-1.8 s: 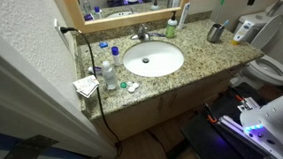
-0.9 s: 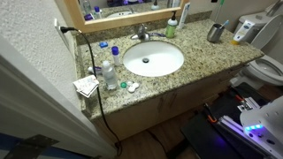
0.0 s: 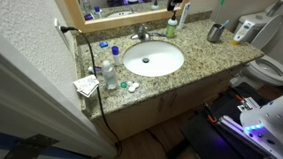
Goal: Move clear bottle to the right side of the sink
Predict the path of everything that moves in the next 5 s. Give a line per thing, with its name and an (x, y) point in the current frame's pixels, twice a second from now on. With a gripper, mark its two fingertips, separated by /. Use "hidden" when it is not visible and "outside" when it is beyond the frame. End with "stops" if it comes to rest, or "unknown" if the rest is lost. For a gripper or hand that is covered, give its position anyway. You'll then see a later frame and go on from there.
gripper: outside/(169, 7) outside/(159, 6) (119, 11)/(131, 30) (117, 37)/(130, 52) (110, 53)/(122, 66) (108, 53)/(120, 66) (106, 52)/(119, 65) (105, 51)/(118, 64) (89, 18)/(107, 38) (92, 44)/(105, 59) (92, 54)/(103, 67)

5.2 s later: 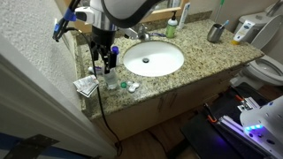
clear plastic bottle: (110, 76) (110, 76) (110, 76) (111, 77) (113, 77) (118, 67) (122, 57) (129, 48) (154, 39) (180, 30) (190, 31)
gripper: (95, 60)/(106, 72) (98, 63)/(108, 74) (102, 65)/(111, 76) (105, 68)/(112, 78) (109, 71)/(114, 78) (106, 62)/(111, 70) (114, 44)/(120, 54) (126, 38)/(132, 48) (156, 26)/(158, 33) (180, 18)/(181, 24) (195, 22)/(193, 25)

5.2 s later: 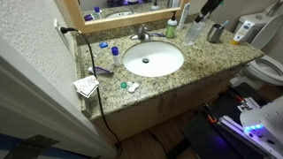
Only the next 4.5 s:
clear plastic bottle: (195, 31) (201, 24) (208, 17) (207, 14) (200, 14) (196, 14) (193, 15) (190, 18) (187, 22) (186, 24)
gripper: (200, 19)/(197, 21) (204, 14)/(200, 15) outside (214, 8)/(207, 6) (208, 6)/(201, 3) (204, 7)/(197, 4) (199, 10)/(192, 7) (192, 19)/(185, 16) (191, 21)/(184, 19) (193, 19)/(183, 15)

